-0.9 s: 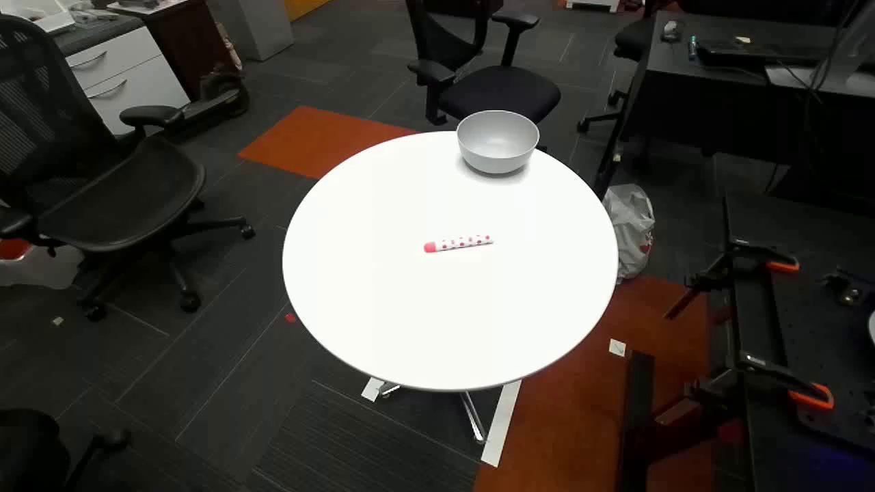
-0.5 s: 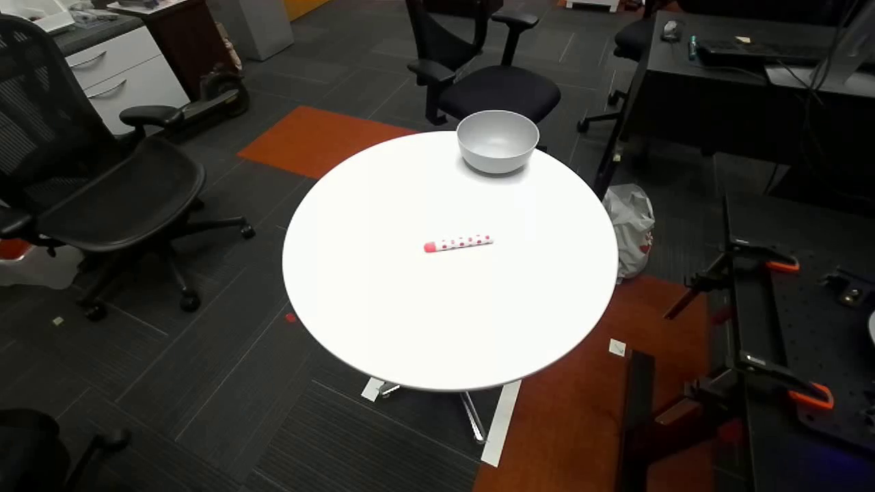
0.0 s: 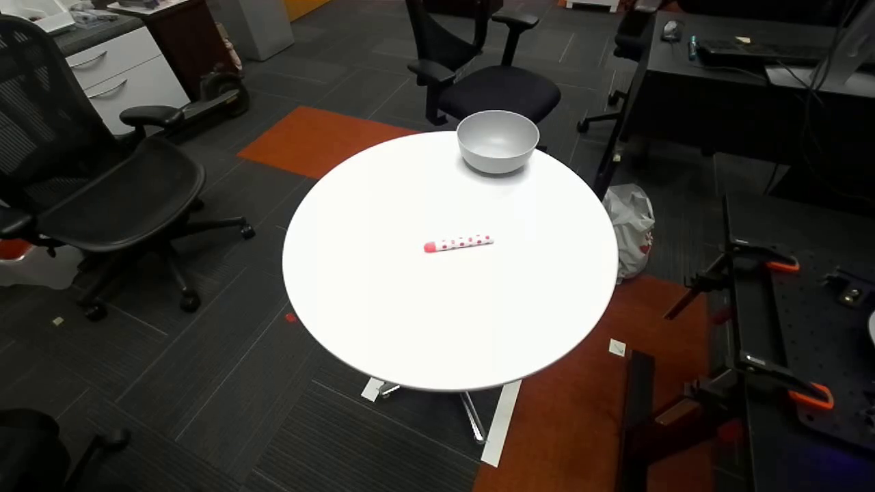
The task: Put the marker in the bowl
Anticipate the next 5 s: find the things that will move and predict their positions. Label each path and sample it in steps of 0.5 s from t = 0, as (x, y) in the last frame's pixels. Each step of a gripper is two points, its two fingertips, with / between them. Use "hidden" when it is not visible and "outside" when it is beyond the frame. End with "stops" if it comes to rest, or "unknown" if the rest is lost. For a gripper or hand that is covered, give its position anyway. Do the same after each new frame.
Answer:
red-capped white marker: (458, 243) (458, 243) (458, 243) (458, 243) (458, 244) (459, 246) (463, 255) (452, 206) (475, 86) (511, 51) (509, 88)
black robot gripper: outside outside (483, 201)/(469, 165) (479, 227)/(465, 191) (473, 249)/(461, 217) (465, 266)/(456, 239) (460, 266)/(456, 253) (445, 213)/(446, 202) (465, 90)/(468, 81) (500, 55)/(504, 46) (498, 88)/(503, 79)

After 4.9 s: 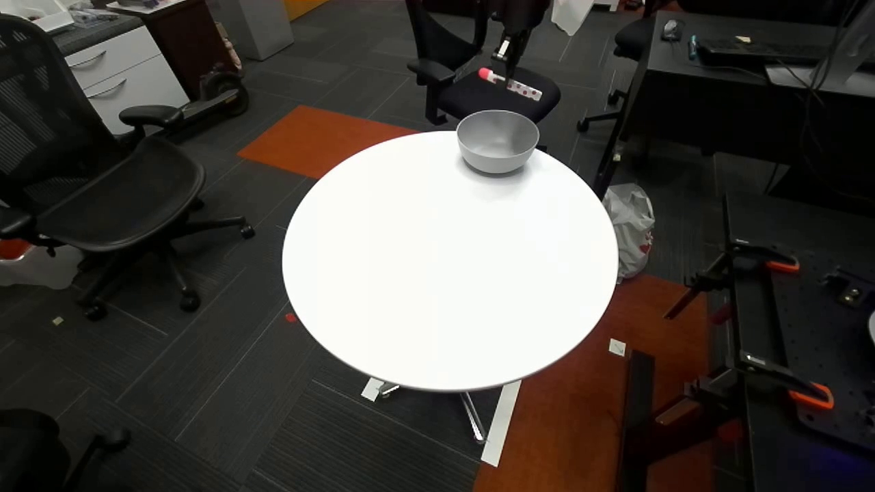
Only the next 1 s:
red-capped white marker: (510, 85) (502, 113) (494, 142)
black robot gripper: (499, 87)/(503, 79) (492, 94)/(504, 80) (484, 101)/(505, 80)

